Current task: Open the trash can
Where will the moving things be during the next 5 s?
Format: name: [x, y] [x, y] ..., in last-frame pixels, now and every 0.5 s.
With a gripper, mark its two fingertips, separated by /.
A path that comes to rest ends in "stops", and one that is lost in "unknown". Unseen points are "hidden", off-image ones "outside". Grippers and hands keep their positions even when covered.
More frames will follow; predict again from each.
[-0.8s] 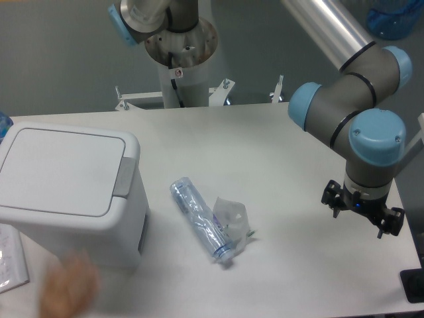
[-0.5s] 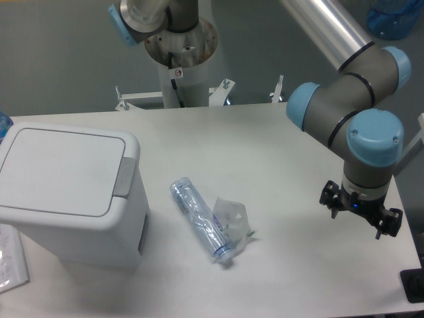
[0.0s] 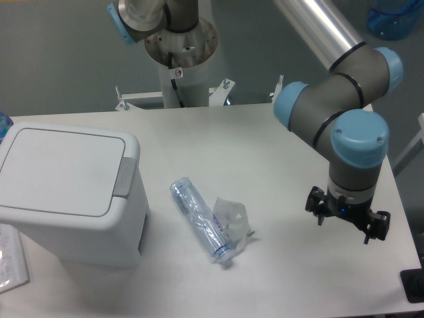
white trash can lid: [61, 172] [61, 172] [61, 172] [61, 172] [61, 172] [61, 172] [61, 172] [61, 172] [61, 172] [61, 171] [32, 154]
gripper: [370, 239]/[326, 223] [346, 243]/[297, 234] [275, 226]/[223, 222] [210, 195]/[157, 183] [173, 201]/[122, 188] [173, 200]/[122, 186] [185, 200]/[135, 190] [183, 194]/[132, 184] [181, 193]/[130, 184] stops

